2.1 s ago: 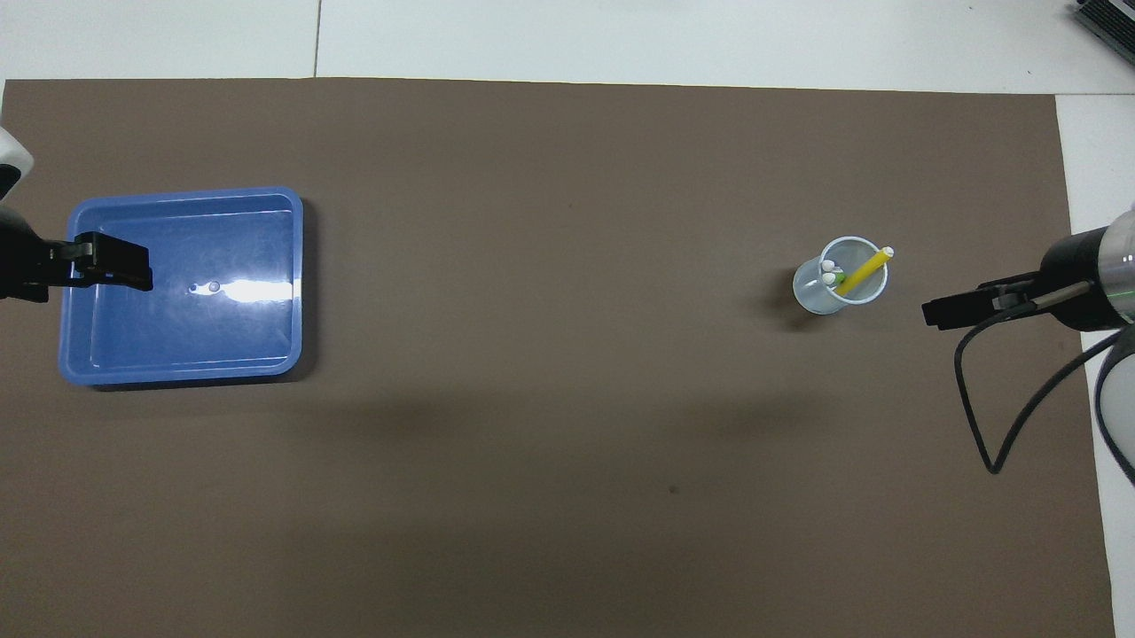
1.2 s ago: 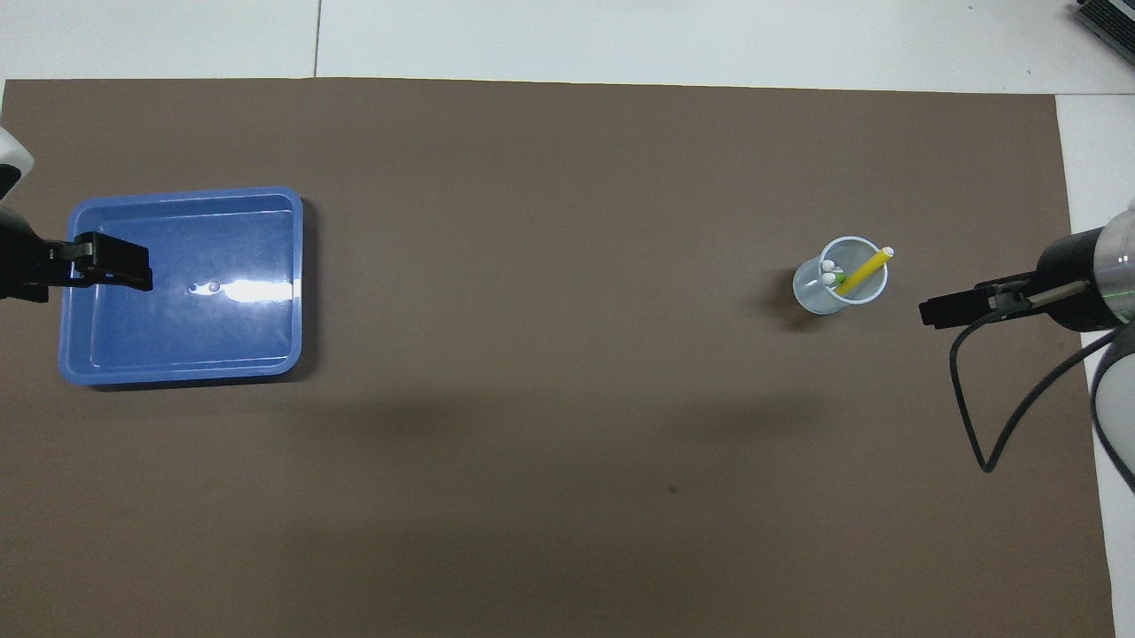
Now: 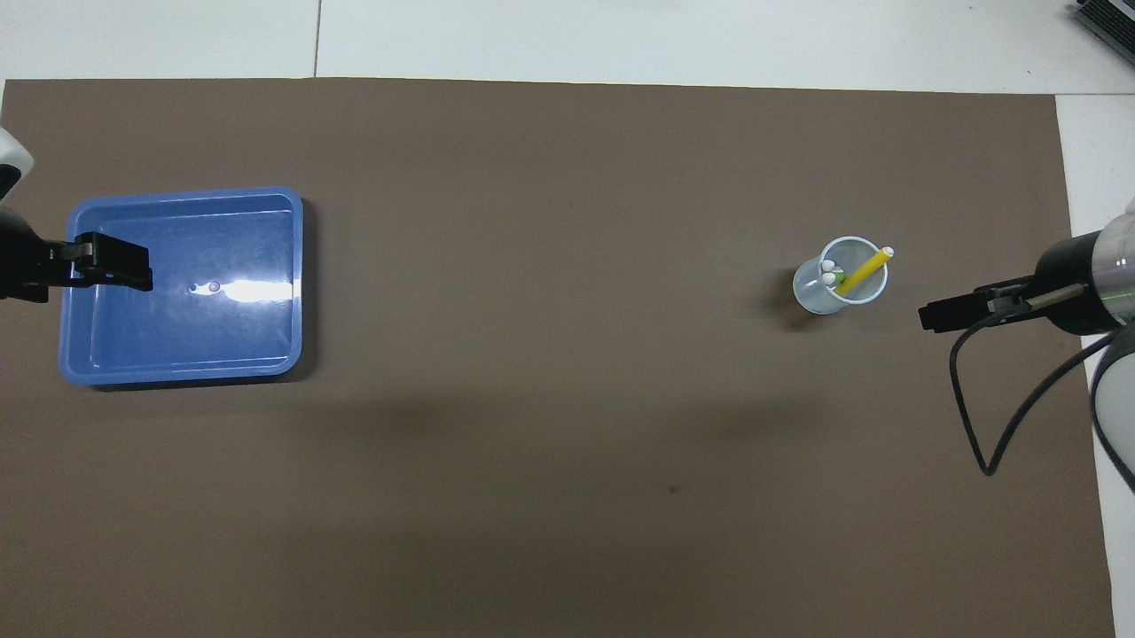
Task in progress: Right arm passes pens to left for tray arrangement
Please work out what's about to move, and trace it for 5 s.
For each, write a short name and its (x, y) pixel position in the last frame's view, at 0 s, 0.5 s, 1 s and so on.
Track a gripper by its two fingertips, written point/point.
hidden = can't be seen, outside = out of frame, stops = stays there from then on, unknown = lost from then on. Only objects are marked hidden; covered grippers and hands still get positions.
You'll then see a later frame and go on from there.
robot's right gripper: (1006, 301)/(926, 319) (1014, 308)/(932, 327) (1018, 297)/(935, 316) (952, 264)/(877, 283) (938, 258)/(869, 275) (856, 245)/(791, 262) (846, 242)/(791, 257) (846, 253)/(807, 264) (844, 257)/(815, 265) (842, 258)/(821, 264) (849, 257)/(833, 261)

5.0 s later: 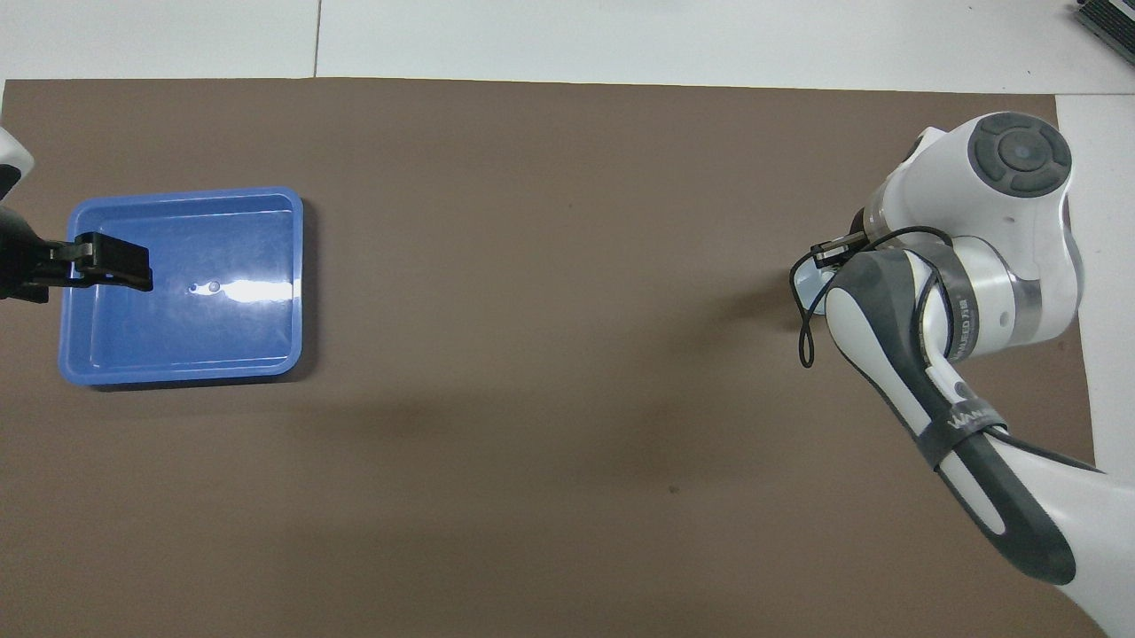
purple pen: hidden hidden hidden (872, 271) (876, 276) (830, 273) (702, 265) (572, 261) (467, 278) (449, 278) (450, 276)
robot's left gripper: (140, 278)/(41, 290) (140, 278)/(41, 290) (140, 278)/(41, 290) (138, 283)/(39, 295) (158, 301)/(66, 317) (187, 303)/(102, 322) (271, 288)/(223, 350) (325, 267)/(306, 342) (391, 244)/(385, 319) (395, 234)/(393, 304) (446, 257)/(441, 321)
robot's right gripper: (849, 257)/(832, 262) (850, 258)/(838, 261) (867, 257)/(855, 261) (890, 260)/(876, 263) (915, 269)/(901, 271) (878, 266)/(865, 267) (718, 262)/(705, 256) (608, 256)/(597, 245) (481, 283)/(470, 271) stops

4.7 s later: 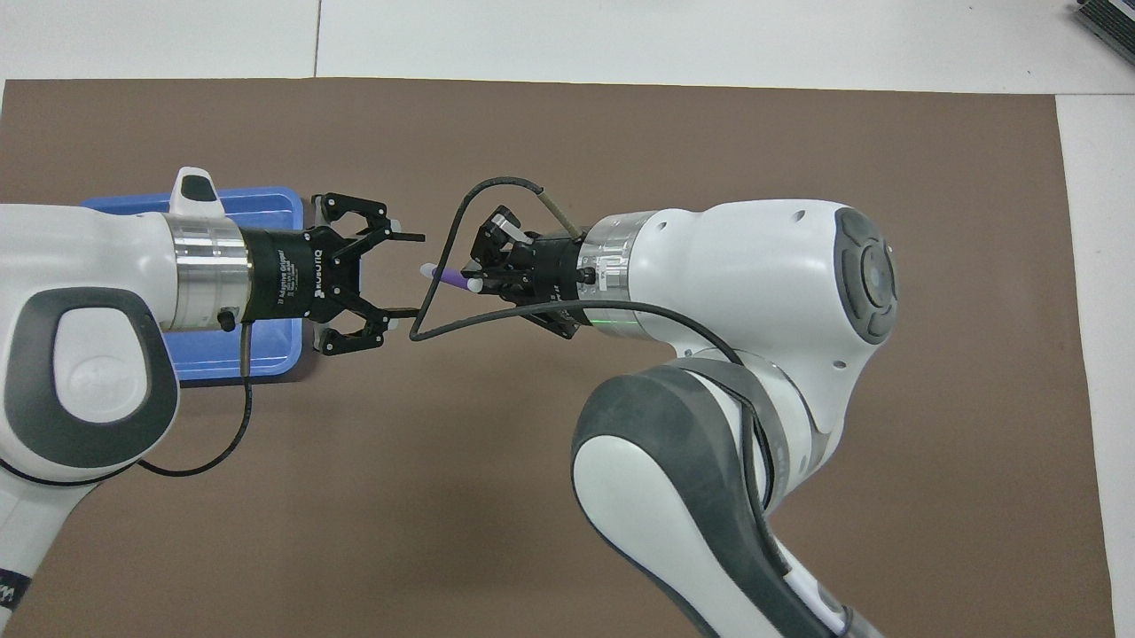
purple pen: (450, 276) (450, 276) (446, 287) (417, 301) (357, 309) (226, 295) (152, 279) (133, 285) (124, 286) stops
robot's left gripper: (417, 238)/(415, 306) (448, 258)/(444, 320) (456, 275)/(455, 291) (451, 276)/(450, 291) (378, 302)/(370, 312) (232, 286)/(220, 289) (146, 273)/(133, 274) (134, 281)/(122, 282) stops
robot's right gripper: (479, 282)/(469, 270) (479, 282)/(469, 270) (478, 283)/(470, 273) (480, 281)/(471, 271) (559, 286)/(506, 224) (750, 260)/(682, 224) (927, 264)/(849, 248) (991, 276)/(906, 264) (997, 279)/(909, 270) stops

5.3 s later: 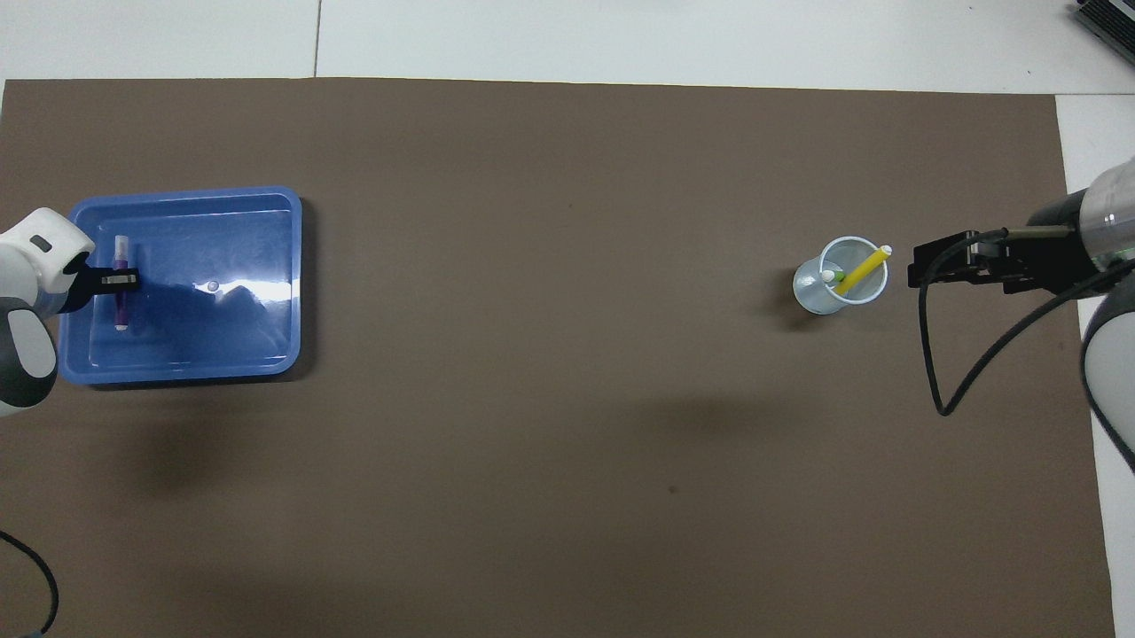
robot's left gripper: (131, 277)/(118, 278) (136, 277)/(112, 279) (148, 270)/(102, 272) (141, 245)/(73, 248) (132, 235)/(63, 237) (144, 226)/(74, 226) (140, 236)/(70, 242) (153, 250)/(84, 264) (175, 257)/(108, 276) stops
robot's right gripper: (1003, 283)/(914, 277) (1002, 293)/(913, 294) (941, 301)/(860, 320) (859, 278)/(792, 304) (865, 279)/(813, 310) (853, 274)/(810, 302) (845, 279)/(816, 298) (843, 278)/(817, 295) (844, 274)/(818, 292) stops

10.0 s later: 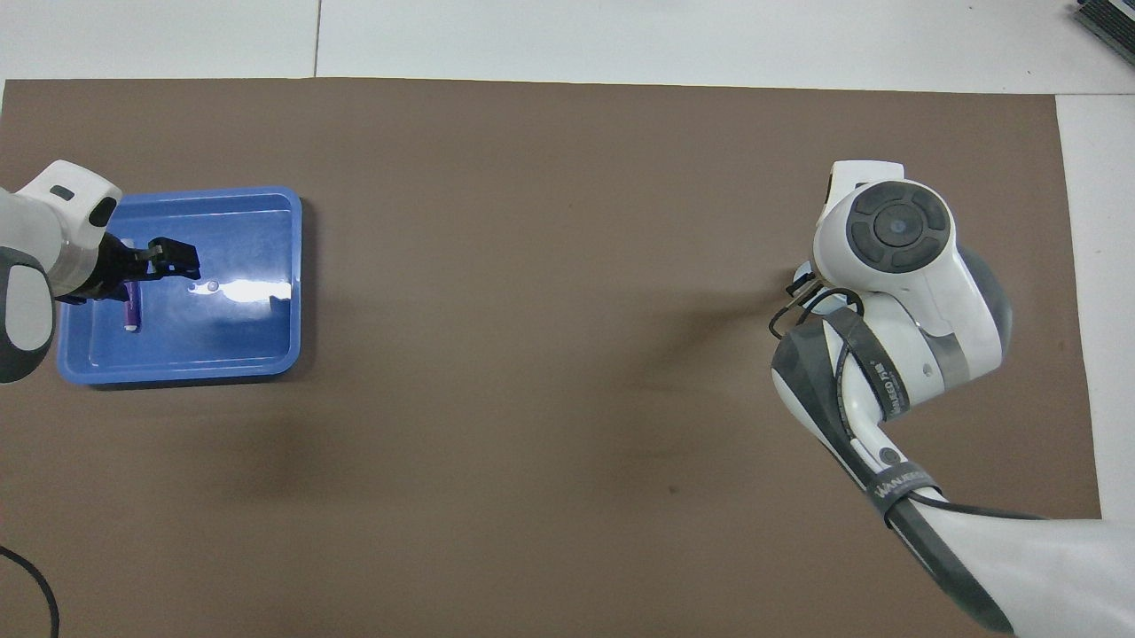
green pen: hidden hidden hidden hidden hidden (876, 266) (810, 262) (677, 262) (557, 260) (489, 272) (452, 278)
yellow pen: hidden hidden hidden (825, 255) (837, 262) (852, 270) (855, 271) hidden hidden hidden (858, 269)
robot's left gripper: (190, 270)/(123, 290) (190, 268)/(123, 289) (191, 268)/(124, 289) (194, 268)/(126, 289) (199, 271)/(133, 294) (216, 281)/(156, 313) (256, 297)/(212, 344) (314, 287)/(285, 353) (334, 242)/(319, 316) (382, 219)/(375, 296) (414, 220)/(408, 295)
robot's right gripper: (836, 260)/(819, 273) (835, 261)/(820, 272) (836, 260)/(825, 268) (852, 255)/(840, 264) (906, 246)/(892, 254) (903, 251)/(888, 259) (837, 257)/(821, 259) (693, 256)/(680, 250) (583, 257)/(573, 245) (500, 276)/(490, 263) (487, 284)/(477, 271)

